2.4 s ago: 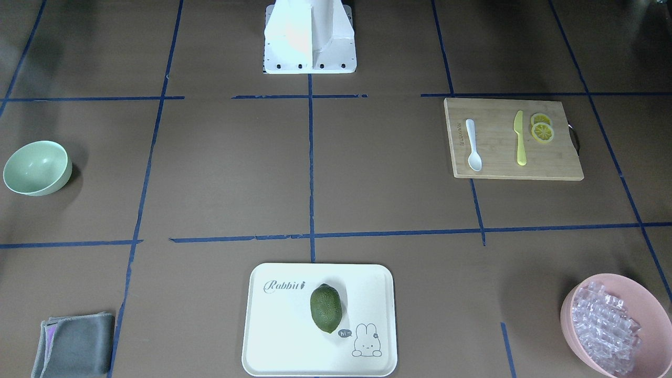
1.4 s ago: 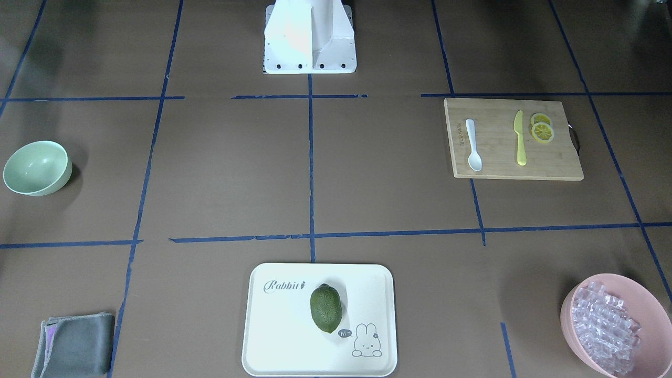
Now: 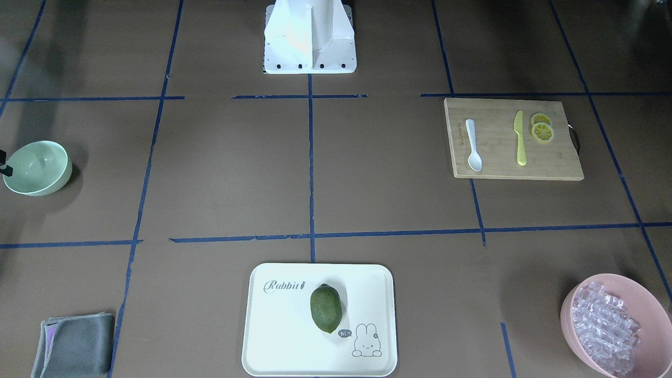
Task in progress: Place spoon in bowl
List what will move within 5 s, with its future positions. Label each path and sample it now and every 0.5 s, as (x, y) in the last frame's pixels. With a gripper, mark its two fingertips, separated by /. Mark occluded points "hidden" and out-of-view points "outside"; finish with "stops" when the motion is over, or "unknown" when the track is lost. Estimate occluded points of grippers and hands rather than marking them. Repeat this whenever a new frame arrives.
mint green bowl: (38, 168) (47, 165) (56, 162) (102, 160) (188, 159) (274, 158) (305, 163) (310, 172) stops
robot's left gripper: outside outside outside outside outside/(671, 108) outside/(671, 108) outside/(671, 108) outside/(661, 110) (634, 134)/(600, 123) (548, 145)/(512, 139) (500, 147)/(465, 142)
robot's right gripper: (11, 173)/outside (31, 172)/outside (25, 173)/(18, 175) (84, 168)/(82, 168) (207, 160)/(205, 160) (273, 156)/(272, 156) (287, 168)/(285, 168) (294, 166)/(275, 164) (209, 152)/(175, 150) (126, 153)/(92, 154) (114, 153)/(79, 156)

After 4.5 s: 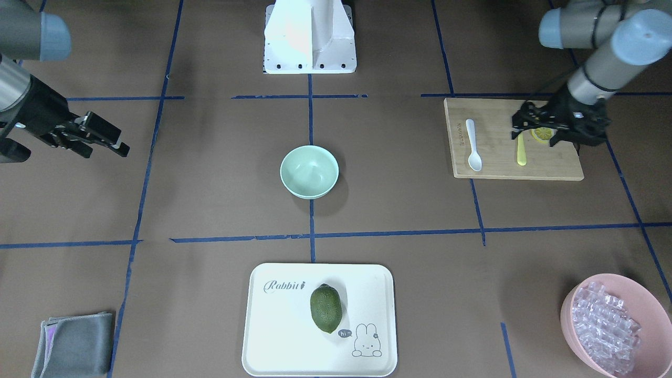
white plastic spoon: (474, 146) (474, 146) (474, 146) (474, 146) (467, 146) (447, 147) (428, 148) (388, 153) (344, 159) (313, 163) (312, 163)
robot's left gripper: (549, 145)/(514, 139) (500, 147)/(466, 142) (494, 150)/(460, 144) (490, 152)/(459, 147) (485, 153)/(464, 150) (475, 152)/(469, 151) (440, 153)/(435, 152) (359, 157)/(353, 156) (326, 167)/(320, 166) (314, 165)/(308, 164) (321, 168)/(300, 164)
robot's right gripper: (127, 153)/(92, 154) (114, 153)/(79, 156) (114, 155)/(79, 157) (115, 155)/(80, 158) (117, 156)/(81, 158) (117, 155)/(82, 158) (117, 155)/(82, 158) (117, 155)/(82, 158) (121, 158)/(86, 161) stops

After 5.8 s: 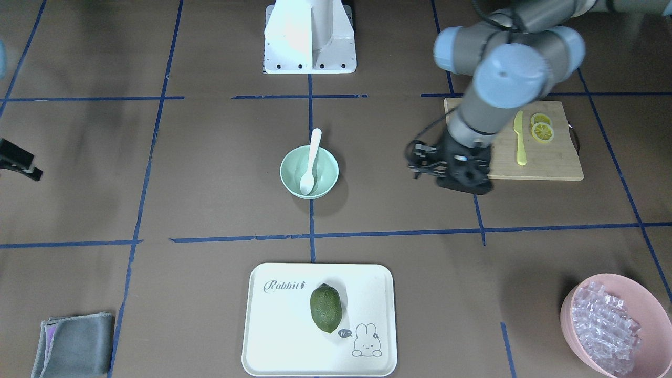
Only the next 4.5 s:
robot's left gripper: (454, 185)/(419, 178) (608, 184)/(572, 172) outside outside outside outside outside outside outside outside
robot's right gripper: (37, 177)/outside outside outside outside outside outside outside outside outside outside

